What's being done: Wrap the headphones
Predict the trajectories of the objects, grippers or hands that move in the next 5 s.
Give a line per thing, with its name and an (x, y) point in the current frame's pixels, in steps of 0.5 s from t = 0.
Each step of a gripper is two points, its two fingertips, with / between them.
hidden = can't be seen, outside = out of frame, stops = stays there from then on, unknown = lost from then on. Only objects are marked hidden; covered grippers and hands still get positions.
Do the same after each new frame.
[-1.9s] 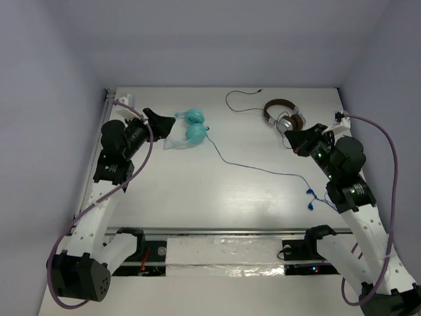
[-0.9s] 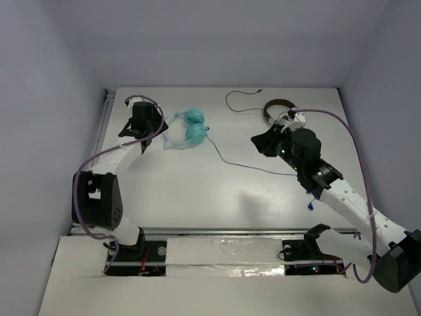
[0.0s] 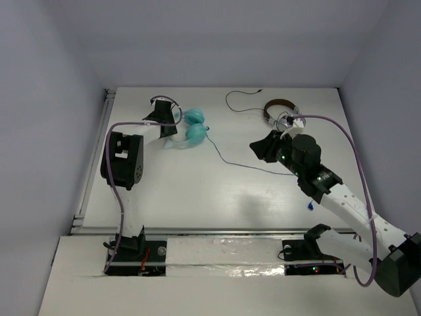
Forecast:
teal cat-ear headphones: (187, 129) (189, 129) (196, 98) (201, 92) (197, 70) (178, 40) (183, 84) (208, 107) (224, 135) (229, 150) (226, 163)
thin blue headphone cable: (276, 174) (277, 174) (283, 170) (285, 170) (283, 164) (274, 156) (275, 166) (270, 180) (273, 190) (270, 184) (270, 182)
robot's left gripper: (162, 135)/(171, 133) (166, 131)/(169, 130) (169, 98)/(172, 98) (176, 94)/(179, 94) (170, 69)/(173, 68) (146, 37)/(149, 36) (158, 90)/(161, 89) (182, 110)/(185, 109) (200, 134)/(203, 134) (206, 144)/(208, 144) (207, 151)/(209, 152)
robot's right gripper: (250, 144)/(254, 144) (247, 145)/(247, 145) (231, 152)/(238, 150) (234, 142)/(244, 139) (238, 145)/(246, 143) (241, 160)/(246, 160) (233, 154)/(233, 154) (200, 175)/(200, 175) (213, 152)/(213, 152) (238, 132)/(238, 132) (245, 127)/(245, 127)

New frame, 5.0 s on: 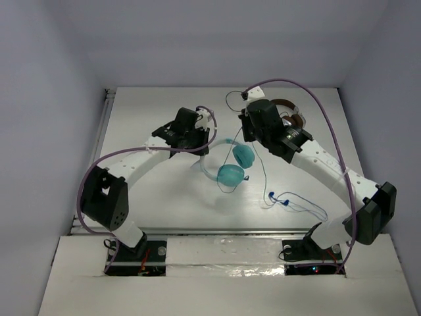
teal cat-ear headphones: (226, 163) (233, 163) (232, 156) (232, 148) (233, 135) (228, 114) (215, 92) (204, 67) (206, 95) (210, 124) (221, 155)
thin blue headphone cable: (270, 182) (270, 182) (270, 178) (268, 177) (266, 172) (260, 157) (248, 137) (234, 125) (234, 143) (235, 162) (239, 174)
robot's left gripper: (206, 151)/(209, 152) (215, 151)/(217, 152) (212, 143)/(214, 144) (214, 135)/(217, 136) (214, 126)/(216, 127) (204, 104)/(207, 105) (189, 89)/(192, 89) (175, 68)/(177, 67) (165, 94)/(168, 93) (182, 126)/(185, 125) (200, 151)/(203, 152)
robot's right gripper: (245, 127)/(245, 127) (252, 130)/(252, 130) (260, 127)/(260, 127) (253, 130)/(253, 130) (239, 142)/(242, 141) (234, 154)/(238, 153) (232, 167)/(236, 167) (225, 182)/(226, 182) (211, 194)/(211, 194) (216, 171)/(216, 171) (223, 159)/(223, 159)

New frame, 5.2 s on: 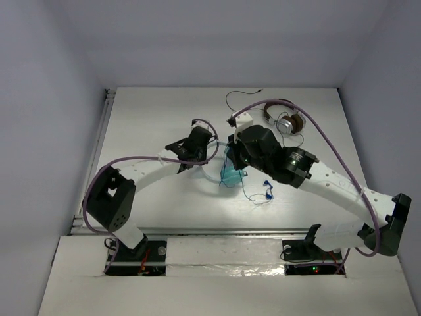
teal cat-ear headphones: (224, 164) (226, 179) (225, 180) (225, 170) (226, 158) (224, 125) (220, 106) (216, 95) (209, 91) (203, 111) (217, 162)
thin blue headphone cable: (241, 178) (243, 173) (244, 174) (242, 173) (241, 166) (237, 146) (233, 129) (229, 121) (220, 120) (209, 139) (222, 173)
robot's left gripper: (199, 157)/(202, 158) (200, 168)/(203, 169) (200, 167)/(203, 168) (201, 155)/(203, 156) (205, 149)/(207, 150) (202, 115)/(204, 115) (191, 95)/(194, 96) (187, 89)/(190, 90) (178, 89)/(181, 89) (173, 111)/(176, 110) (192, 161)/(195, 161)
robot's right gripper: (228, 153)/(228, 153) (243, 135)/(243, 135) (252, 132)/(252, 132) (253, 140)/(253, 140) (247, 140)/(247, 140) (227, 154)/(232, 153) (227, 165)/(232, 164) (228, 172)/(230, 172) (220, 191)/(220, 191) (196, 196)/(196, 196) (206, 178)/(206, 178)

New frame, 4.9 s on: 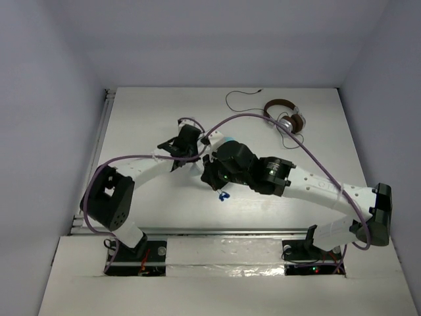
teal cat-ear headphones: (217, 158) (218, 175) (220, 187) (226, 186) (229, 184) (232, 174) (235, 157) (235, 141) (237, 132) (240, 130) (241, 130)
thin blue headphone cable: (222, 170) (222, 183) (226, 184) (231, 181) (234, 179) (236, 170) (239, 156) (240, 142) (241, 134) (243, 132) (243, 131)
robot's left gripper: (191, 155)/(194, 154) (190, 170)/(193, 170) (194, 183)/(197, 183) (202, 177)/(205, 178) (205, 175)/(208, 176) (207, 163)/(210, 164) (211, 141)/(214, 142) (208, 128)/(212, 129) (209, 120)/(212, 121) (212, 119)/(215, 120) (214, 119)/(217, 119)
robot's right gripper: (201, 179)/(201, 179) (223, 176)/(223, 176) (236, 152)/(236, 152) (243, 140)/(243, 140) (244, 139)/(244, 139) (243, 141)/(245, 140) (231, 149)/(237, 146) (241, 146)/(241, 146) (236, 147)/(244, 144) (232, 144)/(239, 141) (233, 138)/(241, 135)

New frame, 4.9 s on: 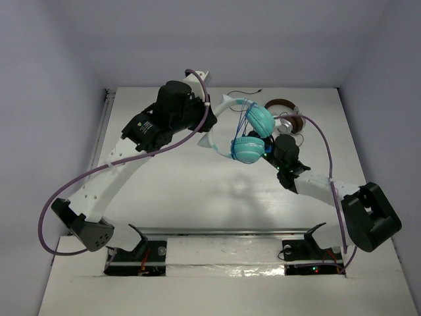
teal cat-ear headphones: (241, 130) (240, 126) (237, 113) (230, 117) (227, 133) (230, 146) (230, 155) (233, 166) (237, 170) (237, 169) (228, 164)
thin blue headphone cable: (243, 132) (242, 128) (238, 116) (231, 122) (227, 137) (227, 150) (228, 158) (233, 170) (238, 174) (237, 174) (228, 167)
robot's left gripper: (213, 118)/(217, 119) (213, 118)/(216, 119) (208, 104)/(211, 104) (203, 111)/(206, 110) (197, 137)/(200, 136) (201, 149)/(204, 149) (204, 161)/(207, 160) (205, 166)/(208, 166) (219, 166)/(222, 166) (218, 170)/(221, 170) (205, 164)/(208, 164)
robot's right gripper: (232, 140)/(241, 137) (235, 133)/(236, 133) (230, 143)/(230, 143) (224, 151)/(225, 151) (218, 160)/(218, 161) (218, 165)/(218, 167) (219, 165)/(219, 169) (217, 163)/(217, 170) (222, 155)/(224, 163) (230, 146)/(233, 151) (247, 146)/(247, 146)

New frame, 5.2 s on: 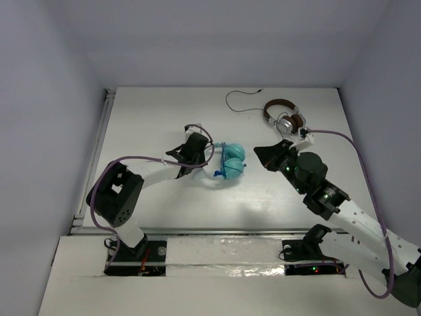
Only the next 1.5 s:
teal cat-ear headphones: (224, 161) (227, 149) stops
thin blue headphone cable: (224, 164) (227, 153) (228, 149) (228, 149)
robot's left gripper: (199, 159)/(202, 159) (201, 148)/(204, 148) (196, 142)/(214, 140) (170, 111)/(196, 105)
robot's right gripper: (255, 147)/(255, 147) (263, 150)/(263, 150) (262, 148)/(276, 152) (322, 132)/(335, 140)

